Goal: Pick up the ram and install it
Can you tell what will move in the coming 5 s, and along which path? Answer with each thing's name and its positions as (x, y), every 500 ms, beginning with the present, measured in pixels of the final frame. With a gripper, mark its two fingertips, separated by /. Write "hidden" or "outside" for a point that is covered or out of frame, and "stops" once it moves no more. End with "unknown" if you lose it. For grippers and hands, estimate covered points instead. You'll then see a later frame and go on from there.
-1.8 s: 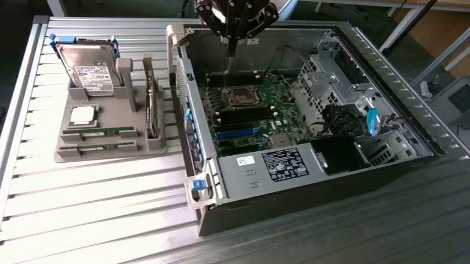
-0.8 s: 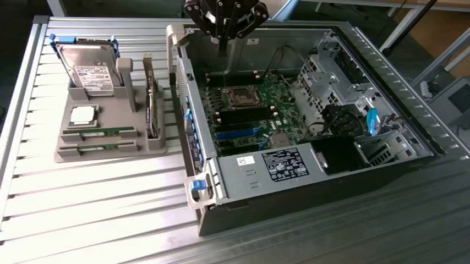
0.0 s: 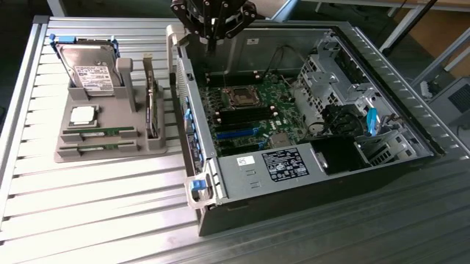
gripper: (211, 54)/(211, 54) (204, 54)/(204, 54) (197, 54)/(197, 54) (193, 54)/(193, 54) (188, 55)/(188, 55) (184, 55)/(184, 55) (180, 55)/(180, 55) (175, 55)/(175, 55) (169, 56)/(169, 56) (164, 56)/(164, 56) (160, 56)/(160, 56)

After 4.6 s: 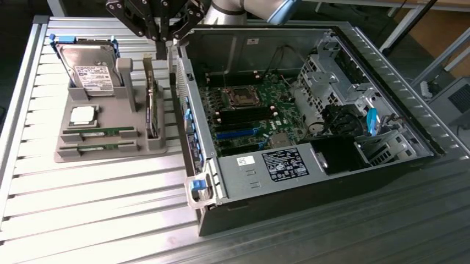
gripper: (163, 56)/(163, 56) (159, 56)/(159, 56) (155, 57)/(155, 57) (148, 57)/(148, 57) (135, 59)/(135, 59) (132, 59)/(132, 59) (130, 60)/(130, 60) (128, 60)/(128, 60) (117, 61)/(117, 61) (113, 62)/(113, 62) (106, 62)/(106, 62)

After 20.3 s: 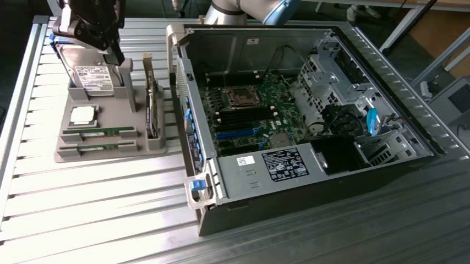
gripper: (116, 62)/(116, 62) (116, 62)/(116, 62) (116, 61)/(116, 61) (116, 61)/(116, 61) (116, 60)/(116, 60) (116, 60)/(116, 60) (111, 61)/(111, 61) (103, 62)/(103, 62) (103, 61)/(102, 63) (103, 59)/(101, 65) (102, 62)/(100, 67)

